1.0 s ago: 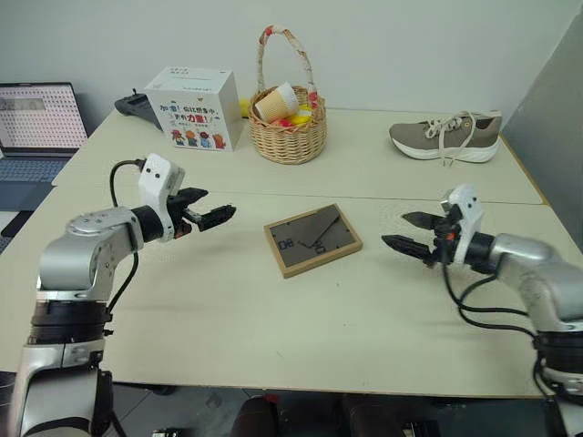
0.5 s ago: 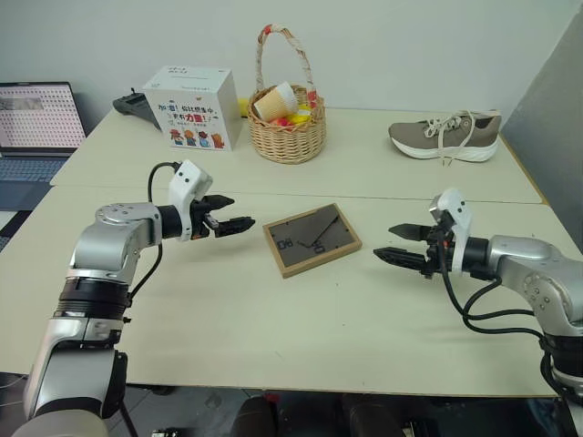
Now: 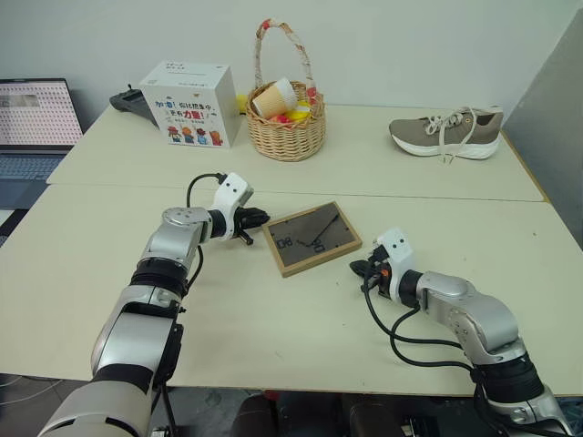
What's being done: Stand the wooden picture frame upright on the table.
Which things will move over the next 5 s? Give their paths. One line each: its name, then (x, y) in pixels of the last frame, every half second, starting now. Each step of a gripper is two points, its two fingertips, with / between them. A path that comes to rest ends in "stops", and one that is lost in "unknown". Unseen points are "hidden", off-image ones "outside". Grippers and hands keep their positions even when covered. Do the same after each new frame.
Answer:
wooden picture frame: (312, 239) (312, 245) (312, 250) (312, 259) (304, 260) (299, 256) (296, 254) (283, 247) (285, 240) (300, 212) (296, 214)
left gripper: (271, 218)/(267, 215) (273, 253)/(270, 250) (276, 288)/(273, 286) (264, 290)/(261, 288) (279, 275)/(273, 279) (282, 275)/(272, 282) (265, 280)/(258, 287) (296, 269)/(285, 277) (293, 266)/(286, 271) (305, 249)/(299, 253) (301, 253)/(295, 257)
right gripper: (350, 266)/(353, 264) (346, 273)/(348, 271) (342, 281)/(343, 278) (363, 259)/(366, 258) (341, 258)/(344, 256) (330, 259)/(332, 257) (326, 259)/(329, 257) (323, 260)/(326, 258) (346, 234)/(349, 231) (307, 188)/(312, 178) (311, 206)/(316, 189)

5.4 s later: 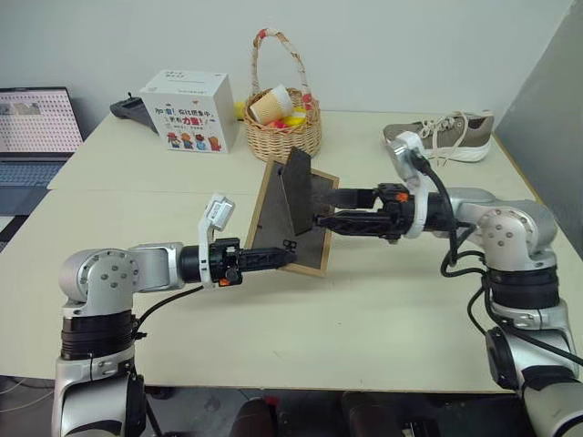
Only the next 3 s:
wooden picture frame: (292, 216) (297, 225) (300, 230) (300, 215) (294, 215) (290, 219) (284, 219)
left gripper: (297, 257)/(291, 260) (301, 262)/(294, 267) (304, 265)/(297, 270) (284, 238)/(278, 246) (261, 250)/(238, 245) (251, 262)/(220, 247) (240, 245)/(212, 227)
right gripper: (314, 221)/(320, 198) (328, 189)/(333, 215) (321, 193)/(325, 219) (318, 195)/(320, 213) (304, 226)/(308, 228) (311, 251)/(318, 236) (362, 264)/(372, 235)

